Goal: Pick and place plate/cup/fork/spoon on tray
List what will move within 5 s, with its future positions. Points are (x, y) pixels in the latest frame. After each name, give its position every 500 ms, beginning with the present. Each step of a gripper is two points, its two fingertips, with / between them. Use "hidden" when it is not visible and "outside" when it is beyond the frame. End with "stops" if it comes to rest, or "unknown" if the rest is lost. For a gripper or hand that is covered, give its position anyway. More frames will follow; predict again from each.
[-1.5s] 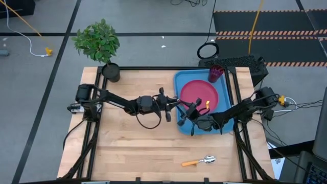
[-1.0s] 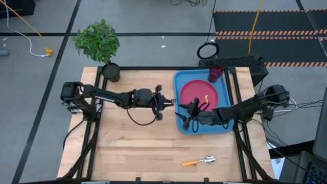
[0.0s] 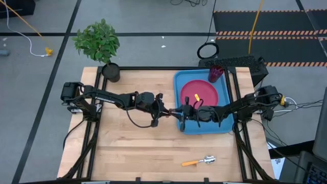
fork with pink handle: (170, 113) (175, 109) (179, 104) (183, 99) (184, 99) (184, 99) (184, 99) (184, 100) (184, 102) (185, 104) (186, 106)
robot's left gripper: (170, 114)/(170, 116) (170, 106)/(170, 110) (170, 101)/(172, 109) (172, 99)/(175, 107) (177, 98)/(180, 105) (177, 96)/(180, 102) (178, 98)/(179, 100) (178, 99)/(179, 101) (179, 100)/(180, 102) (180, 101)/(181, 104) (182, 105)/(183, 108)
robot's right gripper: (168, 111)/(169, 110) (174, 105)/(174, 104) (184, 98)/(185, 98) (185, 97)/(185, 96) (185, 96)/(185, 96) (185, 96)/(185, 96) (185, 96)/(185, 96) (185, 96)/(185, 96) (183, 101)/(186, 99) (187, 117)/(189, 110) (201, 131)/(197, 122)

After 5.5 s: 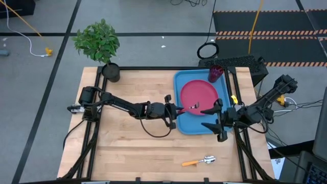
fork with pink handle: (188, 108) (193, 112) (200, 118) stops
robot's left gripper: (184, 110)/(185, 112) (187, 113)/(188, 116) (197, 118)/(197, 121) (194, 117)/(194, 120) (194, 118)/(194, 121) stops
robot's right gripper: (202, 123)/(202, 112) (203, 122)/(202, 114) (204, 120)/(204, 113) (204, 115)/(205, 108) (205, 118)/(206, 110) stops

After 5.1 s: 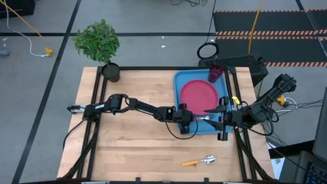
robot's left gripper: (191, 118)/(191, 120) (191, 117)/(191, 121) (189, 116)/(190, 120) (183, 116)/(183, 120) (172, 118)/(173, 120) (170, 133)/(170, 135) (171, 140)/(171, 141) (172, 139)/(172, 140) (172, 138)/(173, 140) (173, 137)/(173, 139) (173, 134)/(174, 136)
robot's right gripper: (205, 119)/(205, 111) (205, 118)/(205, 111) (204, 119)/(205, 111) (203, 120)/(203, 113) (197, 129)/(197, 123) (197, 146)/(196, 139) (198, 157)/(197, 151) (201, 161)/(200, 155) (202, 162)/(201, 156) (201, 163)/(199, 157) (200, 160)/(200, 160)

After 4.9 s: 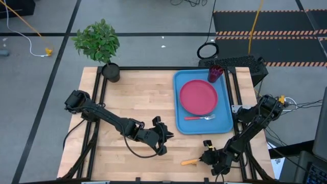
spoon with orange handle: (198, 160) (200, 159) (199, 145) (199, 128) stops
robot's left gripper: (173, 134)/(174, 136) (173, 134)/(174, 136) (173, 134)/(173, 135) (175, 126)/(175, 128) (175, 122)/(176, 123) stops
robot's right gripper: (200, 160)/(200, 160) (201, 159)/(201, 159) (201, 144)/(201, 144) (201, 128)/(201, 128) (202, 124)/(202, 124) (201, 125)/(201, 125) (201, 125)/(201, 125) (201, 126)/(201, 125) (202, 127)/(202, 125) (200, 125)/(200, 123) (199, 125)/(199, 123)

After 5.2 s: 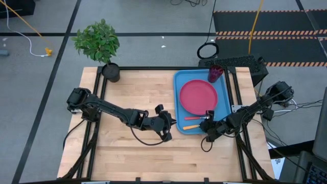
robot's left gripper: (176, 121)/(177, 122) (176, 121)/(177, 122) (176, 121)/(177, 122) (177, 121)/(177, 122) (177, 121)/(177, 122) (177, 120)/(177, 122) (177, 120)/(177, 122) (178, 118)/(178, 120) (175, 109)/(175, 111) (169, 105)/(170, 106) (162, 106)/(162, 107)
robot's right gripper: (199, 126)/(199, 124) (200, 124)/(200, 123) (203, 123)/(203, 121) (204, 124)/(204, 122) (205, 123)/(205, 122) (205, 123)/(205, 121) (204, 124)/(204, 122) (199, 123)/(199, 121) (200, 117)/(200, 117) (200, 115)/(200, 115) (202, 119)/(202, 119)

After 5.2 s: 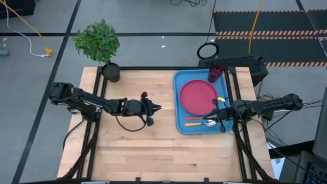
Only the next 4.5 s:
robot's left gripper: (162, 107)/(162, 108) (160, 102)/(160, 103) (153, 104)/(154, 105) (149, 105)/(149, 107) (146, 109)/(147, 110) (139, 108)/(139, 109) (134, 110)/(134, 110) (131, 109)/(131, 109) (128, 112)/(128, 112) (126, 112)/(126, 112)
robot's right gripper: (203, 118)/(203, 118) (202, 115)/(202, 115) (203, 112)/(203, 112) stops

